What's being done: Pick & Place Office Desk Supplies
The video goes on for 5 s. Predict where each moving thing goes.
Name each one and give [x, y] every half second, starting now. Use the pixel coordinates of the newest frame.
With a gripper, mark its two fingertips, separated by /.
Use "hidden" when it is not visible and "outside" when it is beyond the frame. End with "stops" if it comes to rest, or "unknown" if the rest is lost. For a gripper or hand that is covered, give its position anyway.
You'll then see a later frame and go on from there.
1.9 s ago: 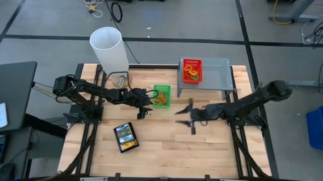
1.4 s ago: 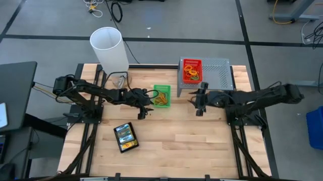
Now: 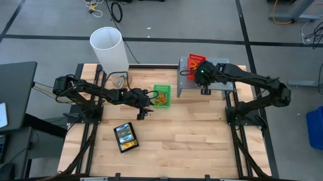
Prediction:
red plastic basket with rings: [196, 67] [209, 70] [216, 73] [219, 75] stops
robot's left gripper: [154, 105]/[154, 111] [154, 106]/[154, 112] [154, 106]/[154, 112] [154, 106]/[154, 112] [154, 106]/[154, 112] [154, 106]/[154, 112] [150, 104]/[149, 109] [145, 100]/[145, 106] stops
robot's right gripper: [199, 80]/[199, 79] [211, 82]/[211, 81] [220, 86]/[220, 85] [222, 89]/[222, 87] [221, 91]/[222, 85] [212, 87]/[213, 81] [184, 101]/[183, 95] [165, 108]/[164, 103] [164, 107]/[163, 101] [163, 109]/[162, 104] [164, 107]/[163, 106]

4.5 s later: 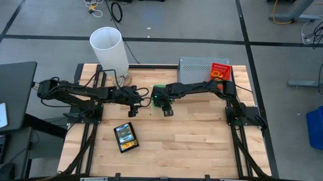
green basket with rubber bands: [161, 96] [160, 96] [165, 89] [169, 77] [178, 73] [186, 77] [197, 75] [202, 75] [204, 75] stops
robot's right gripper: [163, 109]/[162, 104] [164, 107]/[163, 106] [166, 105]/[166, 105] [172, 90]/[172, 90] [178, 89]/[178, 89] [186, 89]/[186, 89] [197, 86]/[197, 86] [200, 88]/[200, 87] [203, 88]/[203, 88] [206, 87]/[206, 87] [207, 87]/[207, 87]

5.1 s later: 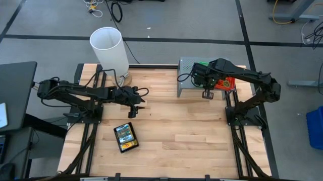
robot's left gripper: [145, 102]/[145, 108] [145, 102]/[145, 108] [146, 102]/[145, 108] [146, 102]/[145, 108] [146, 102]/[145, 108] [146, 102]/[145, 108] [146, 102]/[145, 108] [143, 102]/[143, 108] [128, 123]/[125, 129] [114, 134]/[113, 140] [110, 138]/[110, 144]
robot's right gripper: [206, 87]/[206, 87] [204, 88]/[204, 85] [202, 87]/[203, 82] [192, 82]/[192, 81] [190, 85]/[190, 85] [194, 85]/[194, 85] [196, 90]/[196, 90] [175, 109]/[175, 109] [173, 120]/[171, 115] [166, 135]/[163, 129] [153, 147]/[150, 141]

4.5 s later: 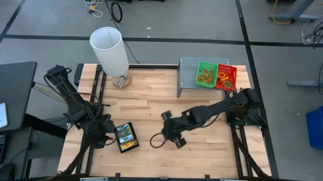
black basket with packaged supplies: [126, 137] [127, 137] [129, 136] [145, 133] [155, 132] [157, 131] [157, 130] [164, 118] [163, 105] [169, 86] [174, 75]
robot's left gripper: [114, 134]/[113, 140] [110, 138]/[110, 144] [121, 138]/[120, 144] [136, 135]/[136, 140] [147, 130]/[146, 135] [145, 125]/[144, 129] [146, 120]/[146, 125] [146, 119]/[146, 124] [146, 121]/[146, 126] stops
robot's right gripper: [166, 135]/[163, 129] [153, 147]/[150, 141] [154, 145]/[151, 139] [153, 150]/[151, 144] [160, 147]/[158, 141] [162, 148]/[161, 142] [162, 142]/[162, 141] [166, 131]/[166, 131] [167, 117]/[167, 117] [172, 96]/[172, 96] [176, 87]/[176, 87]

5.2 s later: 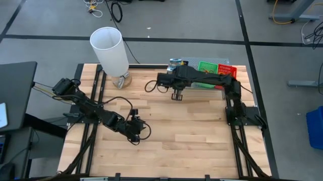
black basket with packaged supplies: [176, 72] [181, 69] [177, 70] [162, 82] [162, 85] [169, 82] [174, 79] [182, 75] [187, 73] stops
robot's right gripper: [178, 84]/[178, 84] [180, 83]/[180, 83] [174, 84]/[174, 84] [162, 91]/[162, 91] [163, 100]/[163, 100] [170, 94]/[170, 94] [175, 91]/[175, 91] [183, 86]/[183, 86] [187, 87]/[187, 87] [189, 84]/[189, 83] [188, 87]/[189, 83]

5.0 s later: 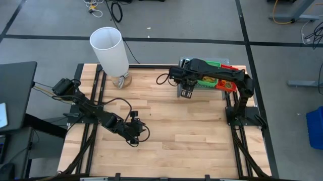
robot's left gripper: [146, 124]/[146, 129] [148, 127]/[148, 132] [141, 133]/[140, 140] [133, 120]/[131, 127] stops
robot's right gripper: [188, 87]/[189, 83] [172, 87]/[172, 81] [202, 99]/[200, 91] [200, 99]/[201, 95] [205, 83]/[205, 83] [215, 73]/[215, 73] [216, 73]/[216, 73] [218, 71]/[218, 71] [222, 72]/[222, 72] [217, 74]/[217, 74] [221, 64]/[221, 64]

